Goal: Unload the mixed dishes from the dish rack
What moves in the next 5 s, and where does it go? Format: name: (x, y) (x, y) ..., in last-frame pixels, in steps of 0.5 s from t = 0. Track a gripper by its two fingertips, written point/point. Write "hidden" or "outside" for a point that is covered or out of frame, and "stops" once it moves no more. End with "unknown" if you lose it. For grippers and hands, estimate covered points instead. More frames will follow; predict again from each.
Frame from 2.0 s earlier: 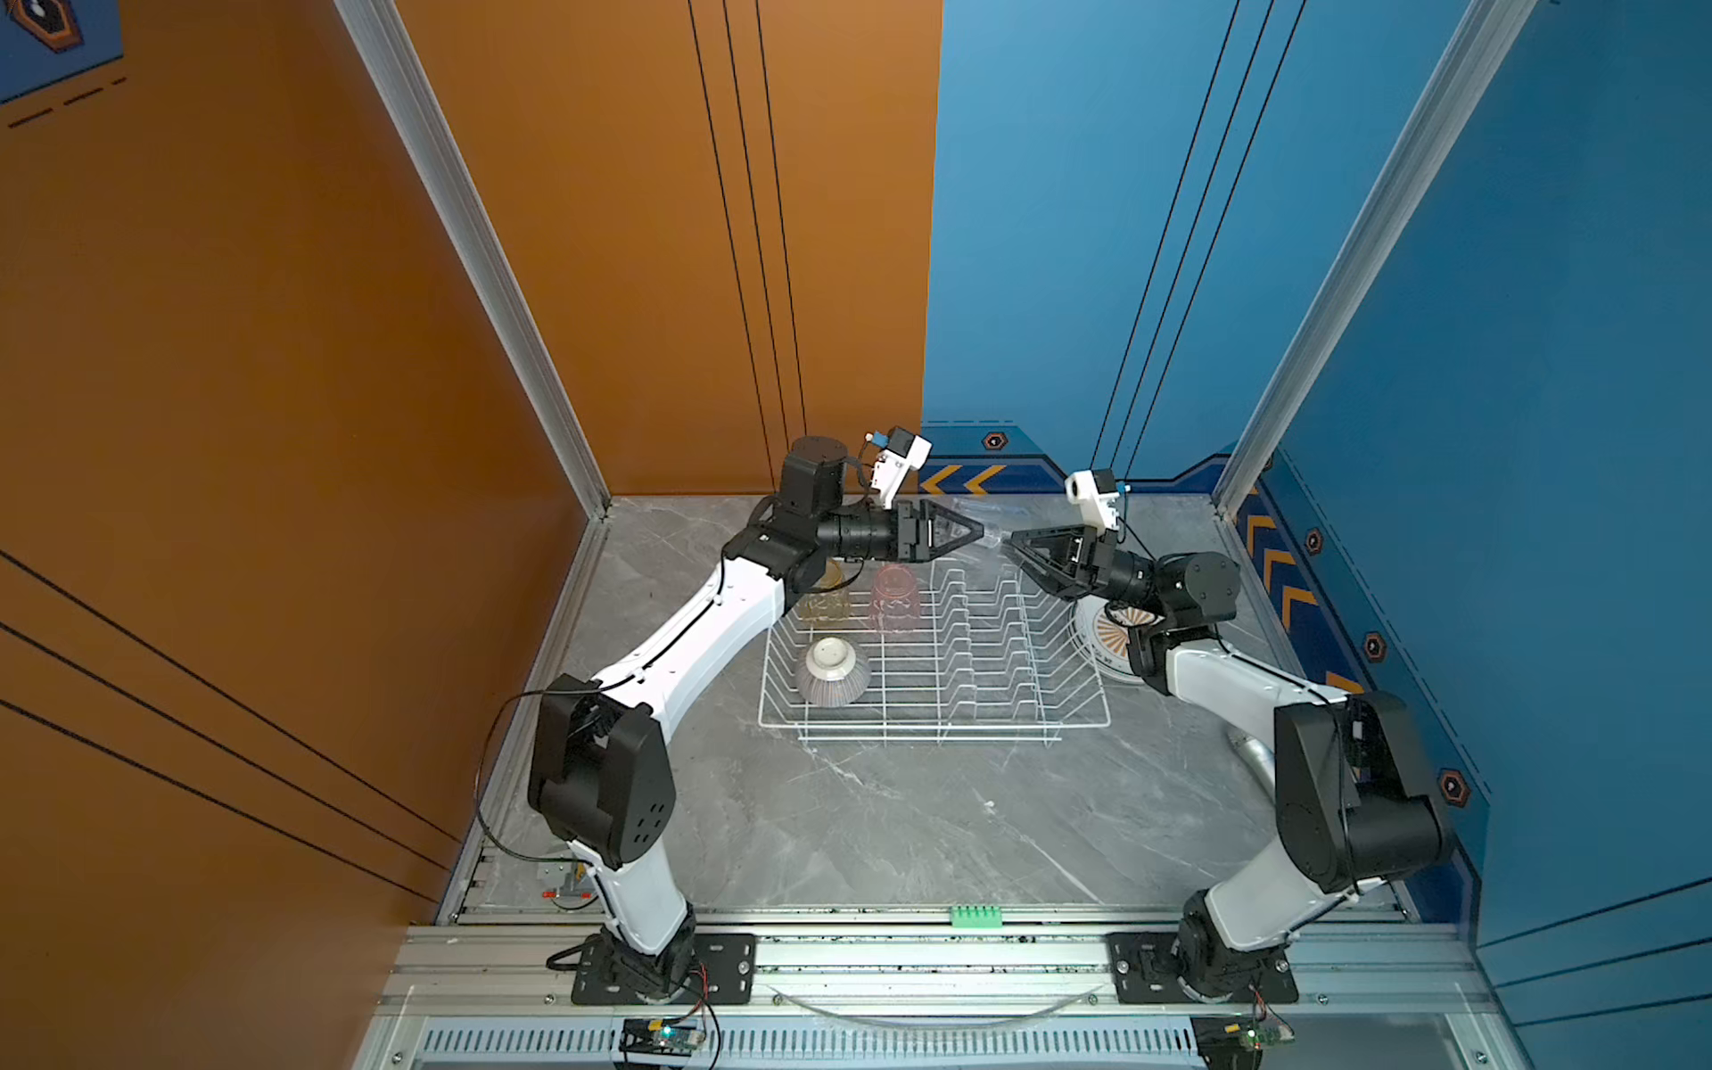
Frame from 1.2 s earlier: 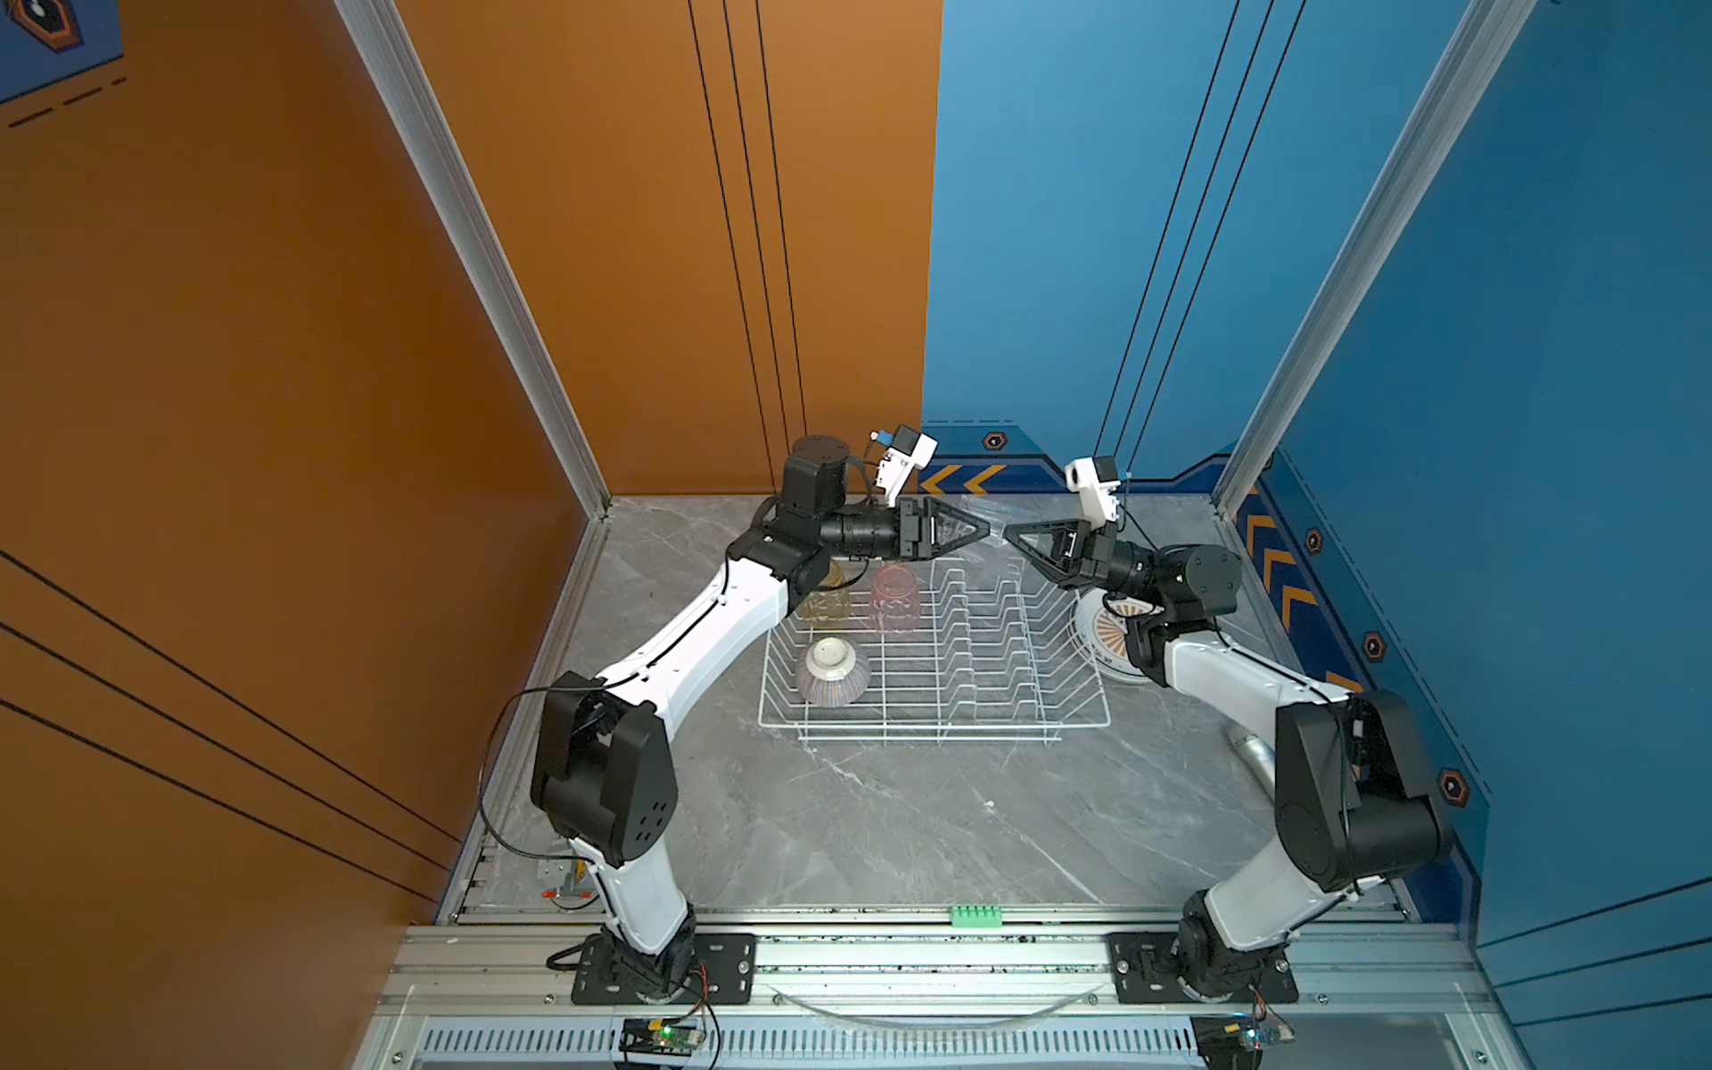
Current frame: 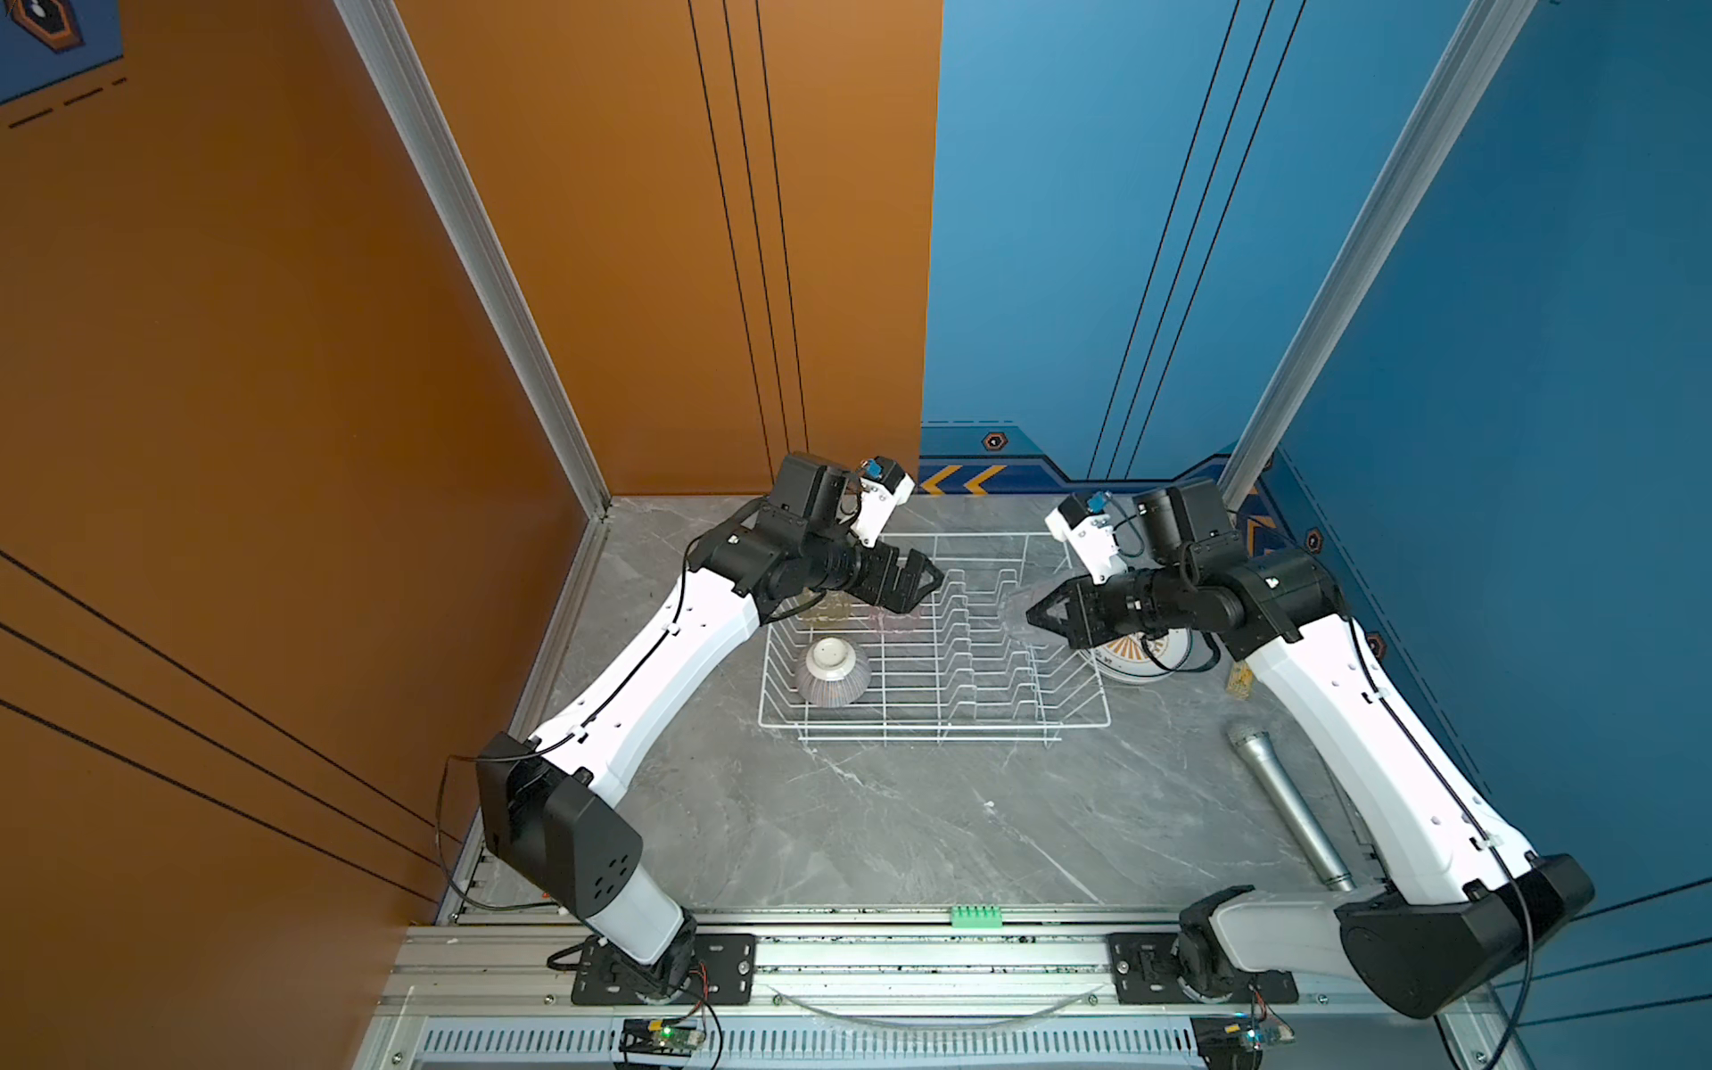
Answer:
clear glass cup: (1022, 613) (1051, 773) hidden hidden (1046, 784) stops
robot's left gripper: (884, 556)/(940, 581) (833, 568)/(896, 597) (846, 591)/(907, 624) (852, 583)/(913, 617) (855, 589)/(915, 622) (858, 590)/(916, 623) (867, 576)/(922, 604) (874, 571)/(927, 597) (870, 583)/(922, 608) stops
robot's right gripper: (1032, 616)/(1034, 616) (1048, 775)/(1049, 774) (1054, 819)/(1055, 818) (1032, 802)/(1034, 802) (1019, 798)/(1033, 791) (1005, 748)/(1058, 730) (1028, 656)/(1082, 653) (1044, 631)/(1096, 634) stops

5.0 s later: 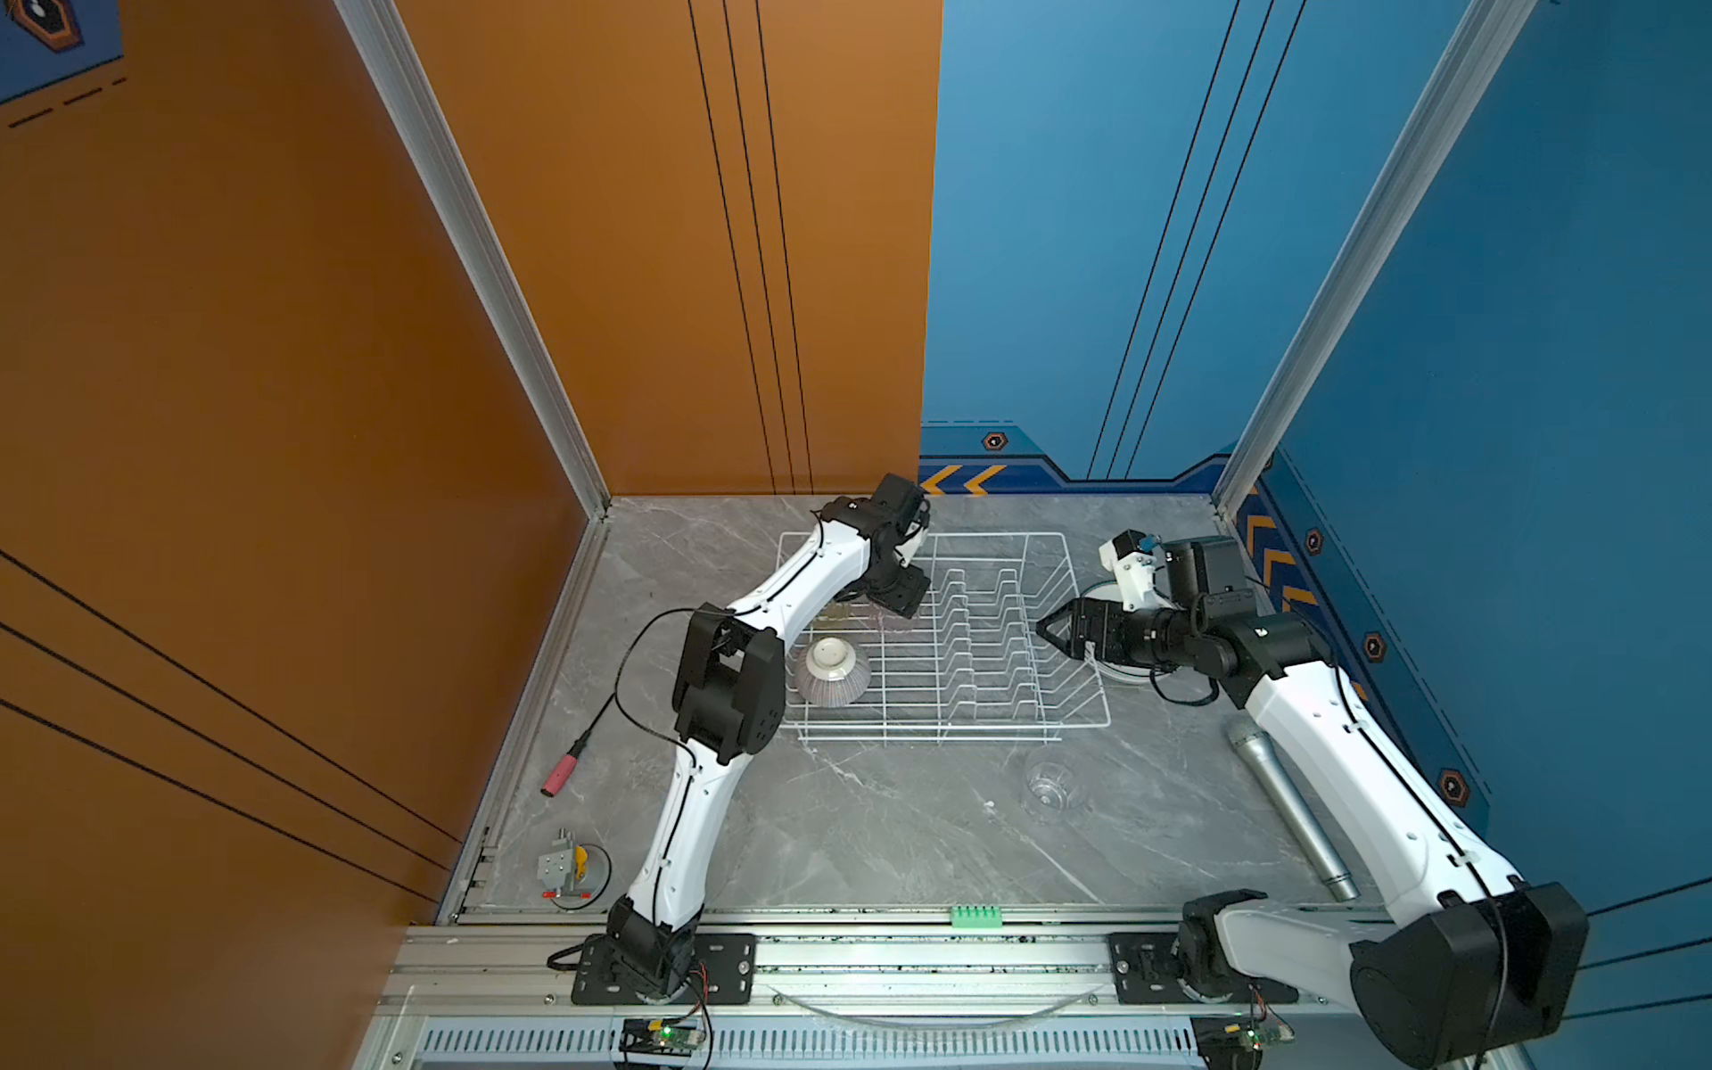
pink translucent cup: hidden (904, 588) (935, 573) (962, 559) (974, 552) (985, 545) (992, 540) (1003, 551) (992, 580) hidden hidden
robot's left gripper: (873, 589)/(912, 608) (875, 587)/(914, 602) (902, 550)/(940, 563) (940, 555)/(969, 558) (967, 537)/(987, 537) (986, 536)/(1002, 536) (987, 542)/(1002, 541) (923, 541)/(965, 554) (862, 552)/(917, 566) (821, 553)/(883, 572) (796, 579)/(860, 599)
robot's right gripper: (1042, 628)/(1091, 635) (1019, 624)/(1058, 633) (1012, 611)/(1025, 619) (1012, 583)/(1016, 589) (1011, 563)/(1011, 567) (1011, 537)/(1009, 540) (1008, 535)/(1008, 536) (1007, 547)/(1008, 547) (996, 586)/(996, 586) (980, 665)/(981, 665) (962, 775)/(963, 773)

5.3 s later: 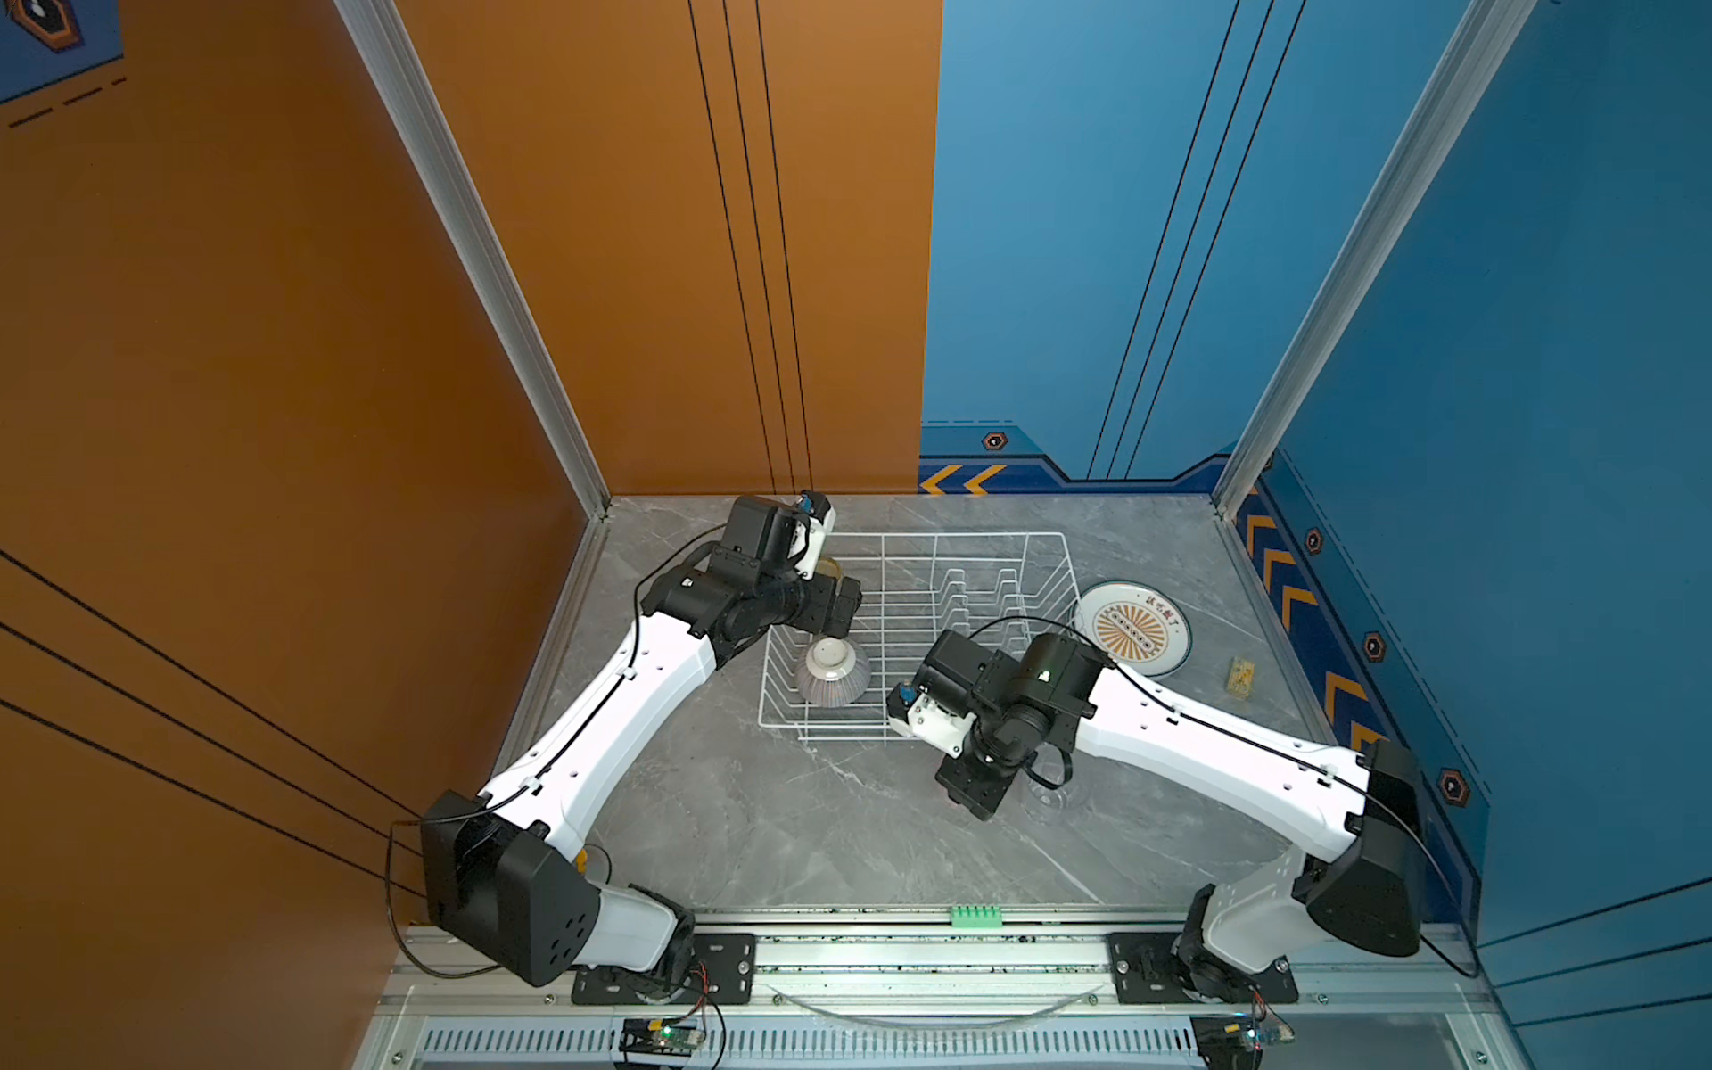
robot's right gripper: (957, 794)/(958, 792) (958, 812)/(959, 810) (963, 801)/(964, 799) (967, 803)/(968, 801) (967, 804)/(968, 803) (959, 812)/(973, 789) (939, 783)/(972, 740) (954, 731)/(993, 696) (968, 714)/(1009, 685) stops

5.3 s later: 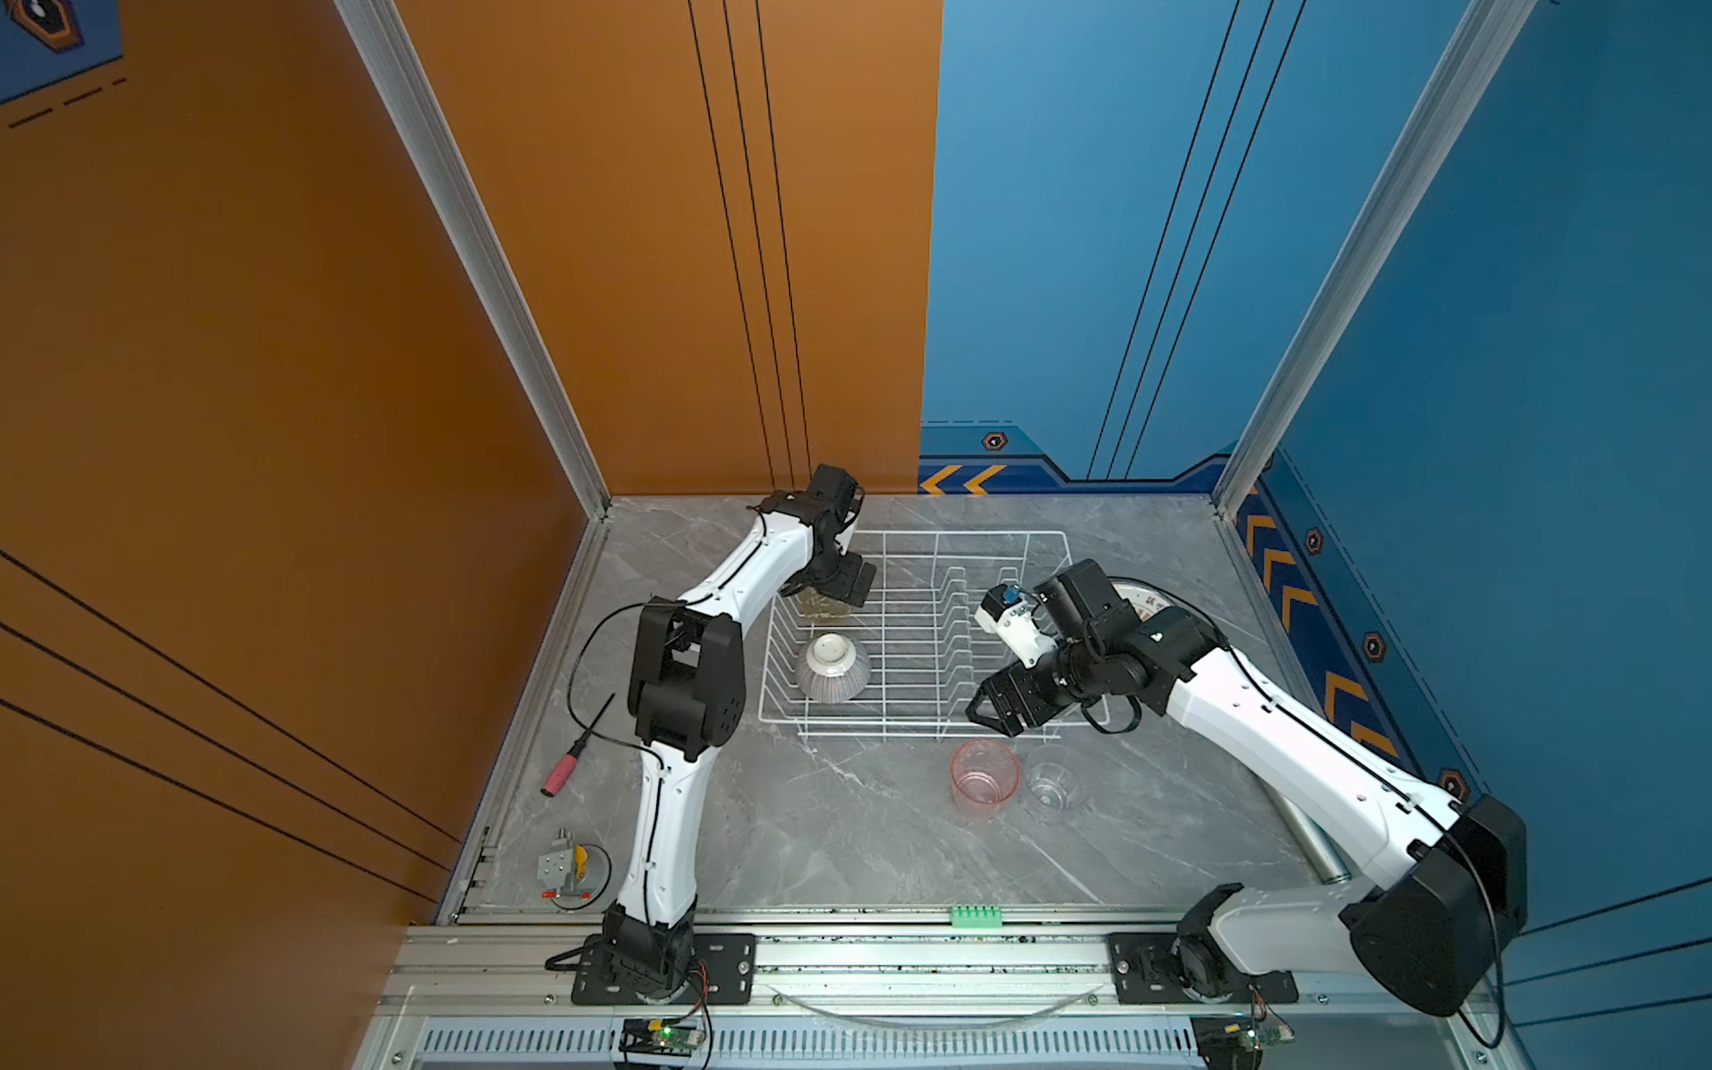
yellow translucent cup: (829, 591) (831, 591) (842, 586) (876, 568) (930, 557) (953, 550) (967, 546) (978, 542) (979, 542) (950, 580) hidden
robot's left gripper: (804, 579)/(859, 597) (808, 583)/(851, 596) (820, 584)/(863, 595) (848, 552)/(890, 560) (901, 551)/(937, 557) (923, 543)/(955, 549) (944, 541)/(972, 545) (952, 541)/(978, 542) (941, 535)/(976, 541) (882, 516)/(937, 536) (777, 557)/(846, 571)
robot's right gripper: (972, 712)/(1014, 686) (972, 714)/(1013, 688) (973, 689)/(1011, 677) (974, 650)/(997, 649) (980, 602)/(990, 603) (983, 569)/(985, 572) (978, 558)/(978, 560) (977, 553)/(977, 554) (978, 549)/(977, 549) (960, 578)/(961, 578) (933, 730)/(934, 729)

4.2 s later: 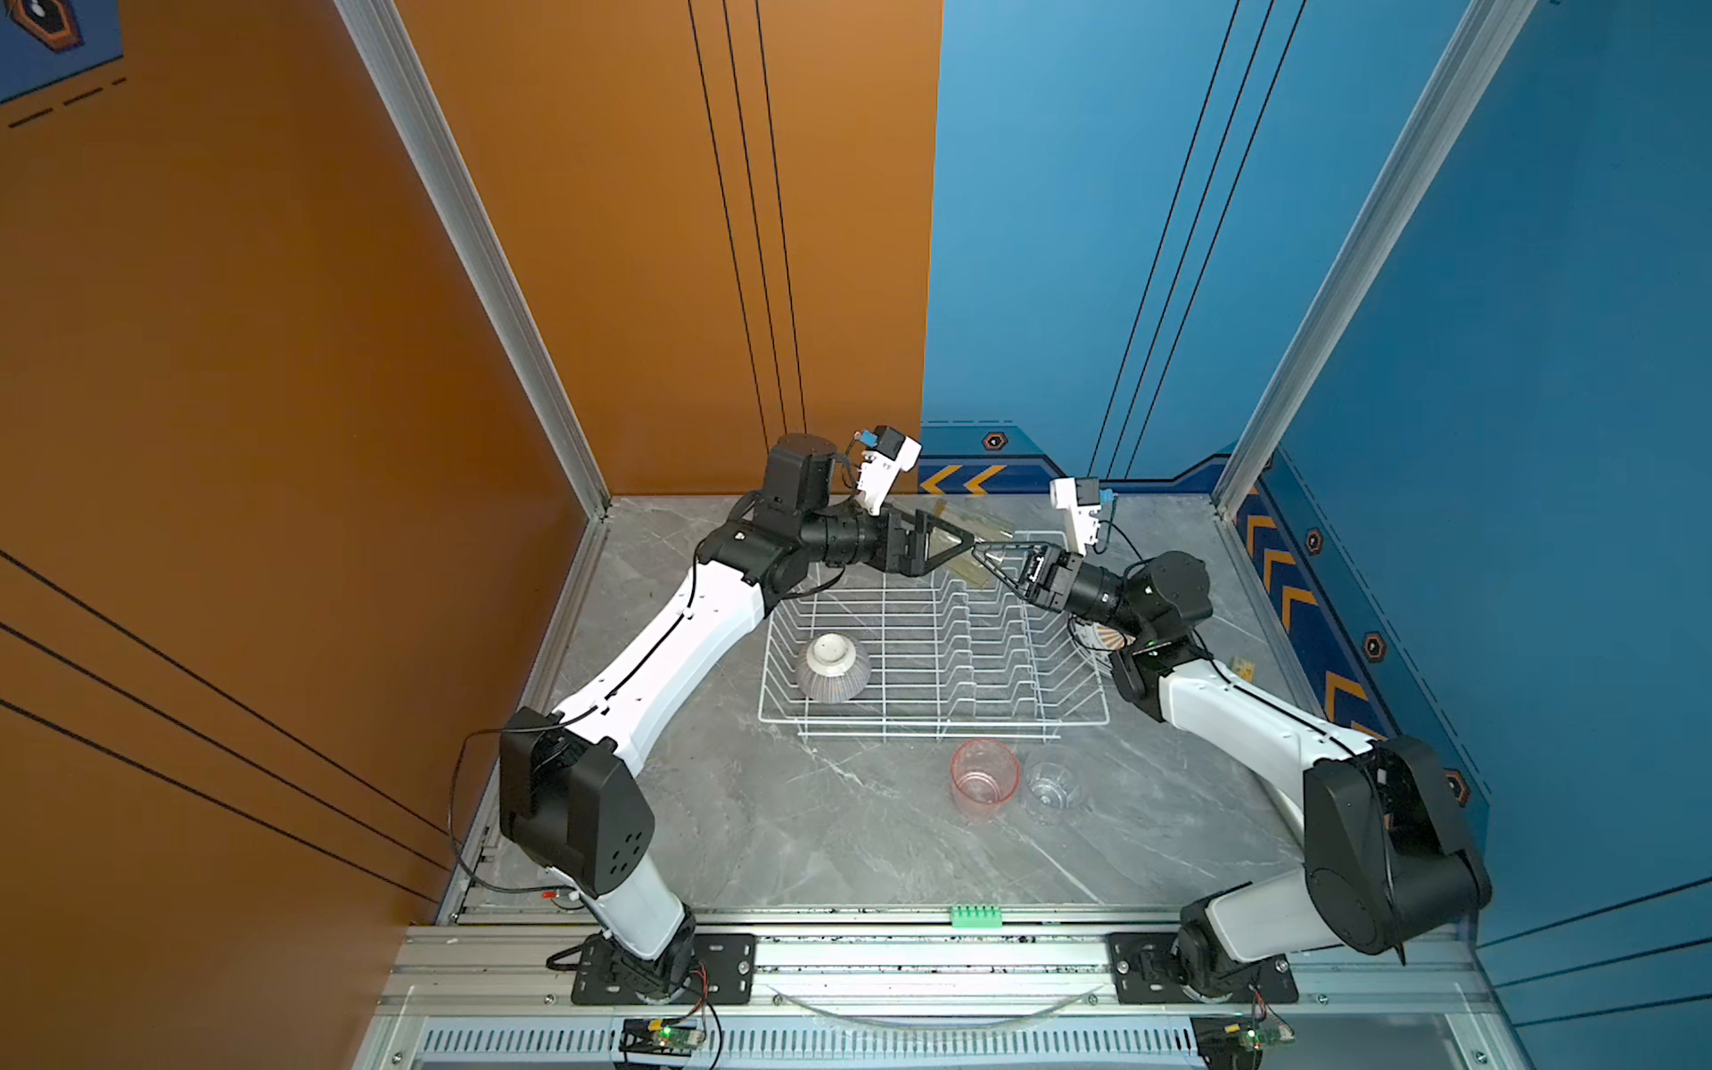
yellow translucent cup: (979, 543) (931, 605) hidden hidden hidden hidden hidden hidden hidden hidden hidden
robot's left gripper: (932, 530)/(972, 542) (831, 522)/(897, 541) (769, 565)/(837, 577) (766, 573)/(834, 584) (765, 580)/(831, 590) (766, 580)/(832, 590) (769, 582)/(834, 592) (770, 583)/(835, 592) (771, 583)/(836, 593) (778, 600)/(835, 613) (805, 633)/(849, 650)
robot's right gripper: (975, 548)/(975, 548) (938, 621)/(939, 620) (930, 767)/(931, 766) (910, 799)/(911, 797) (911, 804)/(911, 803) (913, 802)/(913, 801) (908, 801)/(909, 796) (910, 802)/(912, 793) (909, 809)/(915, 779) (912, 741)/(925, 707) (953, 693)/(976, 663)

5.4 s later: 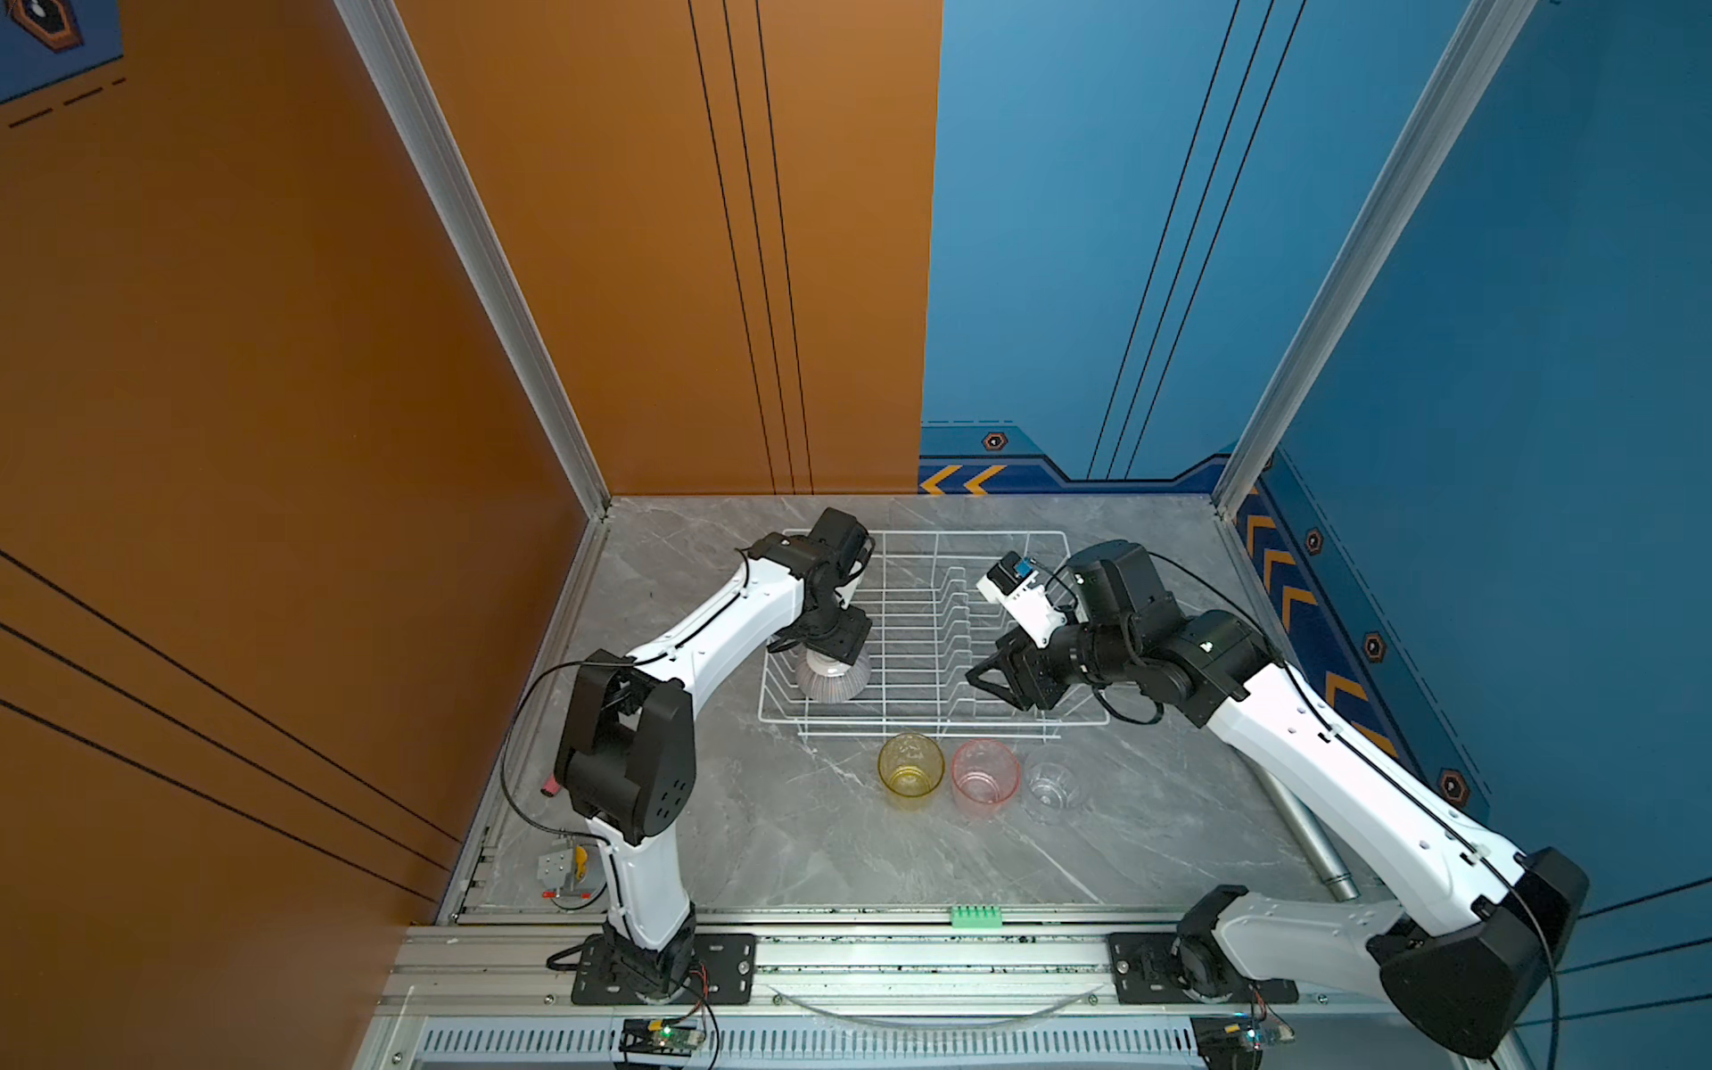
white ribbed bowl: (832, 666) (832, 666) (832, 666) (835, 666) (837, 666) (844, 668) (854, 660) (867, 650) (887, 638) (904, 627) (917, 621)
robot's left gripper: (807, 634)/(852, 652) (808, 643)/(850, 660) (812, 646)/(850, 661) (817, 645)/(849, 657) (819, 645)/(849, 657) (827, 646)/(856, 657) (830, 639)/(859, 648) (837, 632)/(866, 639) (853, 616)/(880, 621) (871, 608)/(896, 610) (882, 605)/(905, 607)
robot's right gripper: (971, 675)/(997, 648) (975, 670)/(1002, 645) (976, 668)/(1003, 643) (978, 669)/(1005, 644) (976, 665)/(1003, 644) (954, 660)/(978, 646) (934, 669)/(953, 661) (927, 668)/(944, 665) (927, 661)/(941, 661) (928, 650)/(939, 650) (930, 616)/(934, 619)

